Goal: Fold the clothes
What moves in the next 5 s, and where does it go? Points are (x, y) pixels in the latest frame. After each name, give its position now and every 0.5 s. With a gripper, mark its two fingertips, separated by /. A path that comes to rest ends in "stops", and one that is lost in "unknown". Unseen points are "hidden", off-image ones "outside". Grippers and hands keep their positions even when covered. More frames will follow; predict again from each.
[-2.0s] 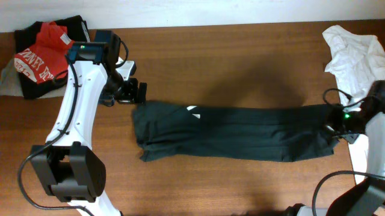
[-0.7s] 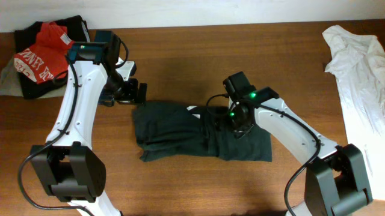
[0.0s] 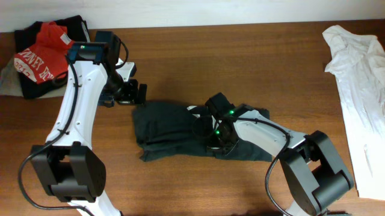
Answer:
dark green T-shirt with white lettering: (202, 132) (204, 132) (207, 132) (209, 132) (208, 132) (208, 132) (208, 132) (208, 132) (209, 132) (170, 128) (187, 131)
robot's left gripper: (116, 105)/(145, 105) (116, 104)/(145, 104) (116, 104)/(145, 104) (117, 103)/(146, 104) (122, 103)/(150, 103) (128, 116)/(155, 114) (129, 137)/(150, 128) (148, 137)/(168, 129) (160, 133)/(161, 132) (118, 113)/(118, 113) (176, 118)/(177, 118)
robot's right gripper: (211, 148)/(211, 148) (250, 120)/(250, 120) (267, 109)/(269, 109) (217, 112)/(219, 113) (276, 89)/(303, 101) (317, 93)/(343, 111) stops

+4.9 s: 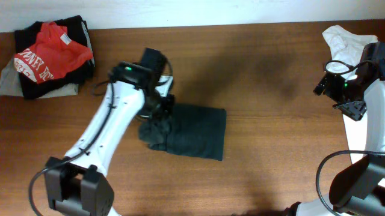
dark green T-shirt with white lettering: (185, 131) (192, 132) (195, 132) (196, 132) stops
robot's left gripper: (165, 117)/(165, 117) (195, 122)/(195, 122) (195, 126)/(212, 131) (177, 129)/(200, 134) (196, 134)/(196, 134) (212, 152)/(214, 153) (217, 155)/(230, 163) (203, 121)/(215, 128) (222, 159)/(222, 160) (213, 105)/(213, 105) (231, 120)/(231, 120)

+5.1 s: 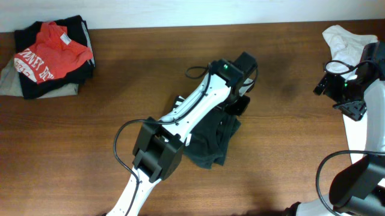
dark green T-shirt with white lettering: (199, 131) (199, 131) (199, 131) (199, 131) (199, 131) (199, 131) (199, 131) (199, 131) (199, 131) (201, 131) (193, 123)
robot's left gripper: (234, 112)/(236, 113) (190, 92)/(212, 100) (178, 119)/(199, 127) (212, 158)/(216, 160) (214, 140)/(224, 146) (145, 96)/(170, 97) (143, 107)/(165, 109) (140, 115)/(162, 117) (173, 122)/(188, 123) (179, 117)/(186, 118) (181, 117)/(182, 117)

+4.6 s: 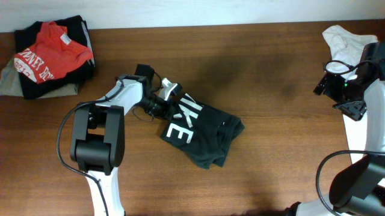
dark green T-shirt with white lettering: (202, 131) (191, 121) (165, 100) (114, 59) (87, 54) (62, 50) (57, 50) stops
robot's left gripper: (179, 117)/(185, 118) (178, 115)/(180, 115) (142, 96)/(144, 96) (97, 51)/(99, 51) (42, 30)/(45, 29) (19, 49)/(33, 44) (42, 41)/(42, 41) (43, 23)/(47, 22) (59, 39)/(84, 30) stops
robot's right gripper: (317, 93)/(342, 111) (317, 93)/(342, 111) (316, 93)/(342, 111) (317, 93)/(343, 111) (317, 93)/(342, 111) (316, 93)/(343, 111) (316, 93)/(343, 111) (317, 93)/(343, 111) (299, 88)/(323, 106) (305, 110)/(340, 120) (302, 120)/(338, 125)

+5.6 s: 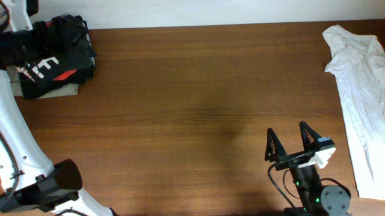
robot's left gripper: (61, 40)/(85, 31) (61, 40)/(85, 31) (61, 40)/(85, 31) (61, 40)/(85, 31) (61, 40)/(85, 31) (127, 124)/(153, 123) (104, 147)/(136, 147) (97, 120)/(131, 122) (91, 123)/(127, 125) (88, 129)/(124, 129) (92, 139)/(126, 136)
robot's right gripper: (270, 128)/(300, 122) (273, 126)/(301, 125) (269, 130)/(297, 130) stops

